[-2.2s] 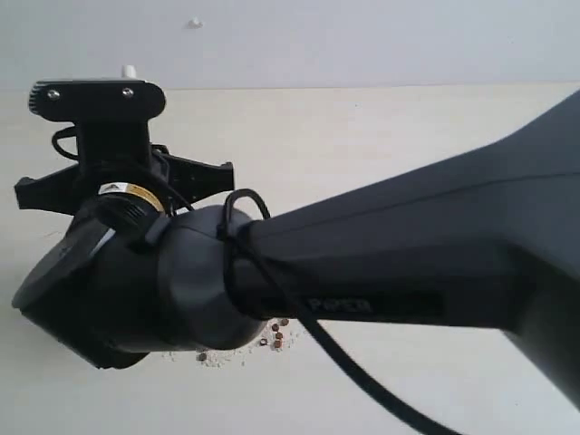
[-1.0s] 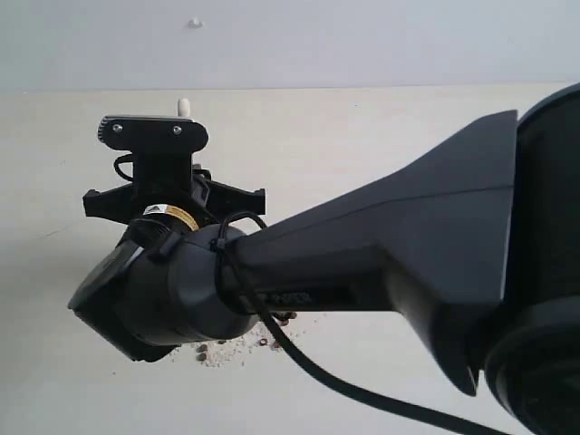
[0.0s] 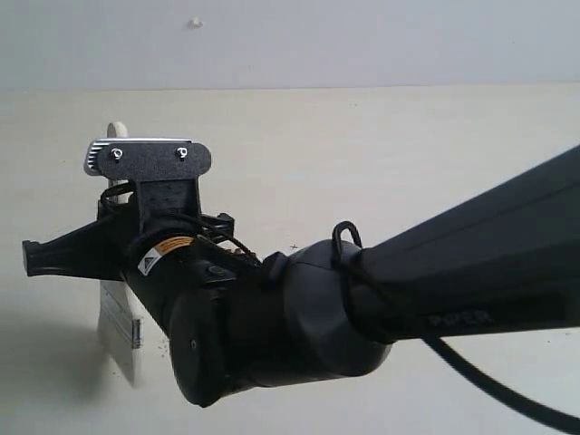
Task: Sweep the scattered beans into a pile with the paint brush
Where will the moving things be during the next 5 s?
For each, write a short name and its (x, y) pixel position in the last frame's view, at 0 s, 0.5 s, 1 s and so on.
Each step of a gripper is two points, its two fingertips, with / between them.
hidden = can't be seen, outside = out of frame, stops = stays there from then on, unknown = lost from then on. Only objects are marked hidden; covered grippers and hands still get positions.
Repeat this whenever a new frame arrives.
wide paint brush with pale wooden handle: (120, 295) (171, 304) (184, 277) (189, 245) (247, 198) (265, 190) (230, 274) (221, 343) (232, 310) (230, 278) (218, 305)
robot's right gripper: (100, 206)/(113, 205) (159, 227)/(170, 225) (193, 209)/(204, 207) (87, 155)/(100, 148) (133, 136)/(140, 122) (160, 199)/(161, 187) (175, 229)/(177, 222) (138, 312)/(141, 304) (178, 262)/(180, 256) (172, 227)/(174, 221) (151, 197)/(154, 193)

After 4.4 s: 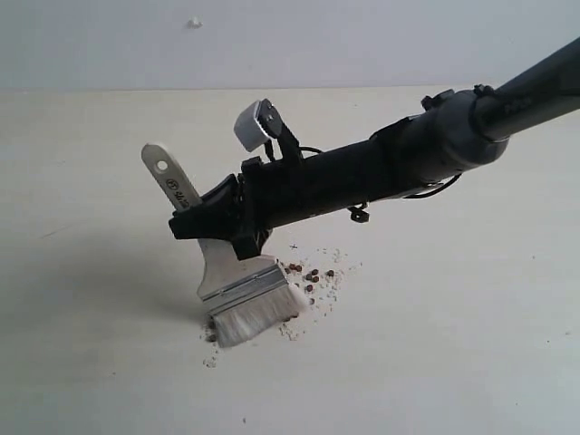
wide paint brush with pale wooden handle: (233, 273) (220, 300) (207, 327) (215, 311) (212, 278) (276, 170) (389, 137) (368, 194) (334, 235) (296, 245) (304, 225)
brown beans and white grains: (262, 295) (262, 295) (261, 294) (261, 293) (260, 290) (259, 290) (259, 290) (259, 290) (259, 290) (254, 291) (249, 292)
robot's right gripper: (173, 230)/(176, 224) (159, 197)/(163, 193) (124, 285)/(128, 280) (143, 263)/(148, 257) (143, 234)/(149, 228) (177, 66)/(185, 60) (345, 71)/(356, 64) (322, 145)/(331, 139) (296, 177)/(304, 171) (255, 197)/(263, 190) (257, 152)/(266, 148)

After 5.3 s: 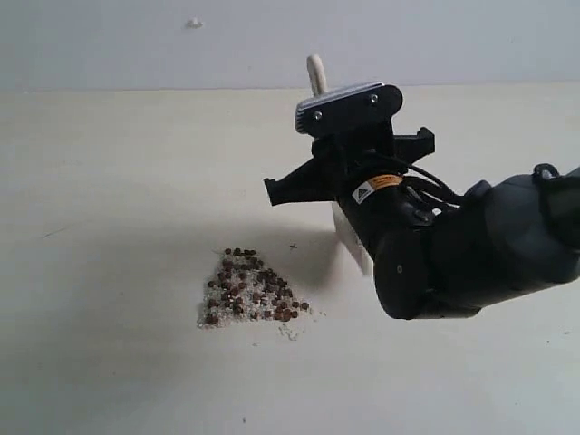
wide paint brush with pale wooden handle: (346, 198) (307, 234) (273, 244) (269, 233) (290, 242) (289, 225) (282, 200) (362, 177) (452, 193) (420, 322) (413, 329)
robot's right gripper: (313, 131)/(323, 127) (293, 191)/(302, 187) (259, 188)/(268, 185) (255, 182)/(264, 180) (294, 154)/(304, 151) (270, 209)/(280, 206) (270, 161)/(281, 158) (359, 65)/(369, 62) (406, 141)/(413, 142) (382, 253)/(389, 257) (374, 261)/(384, 266)

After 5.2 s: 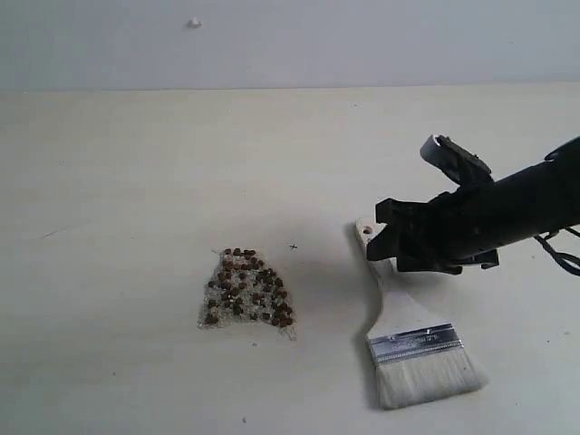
robot's right gripper: (366, 253)/(396, 266) (466, 156)/(468, 156) outside outside outside outside outside stops

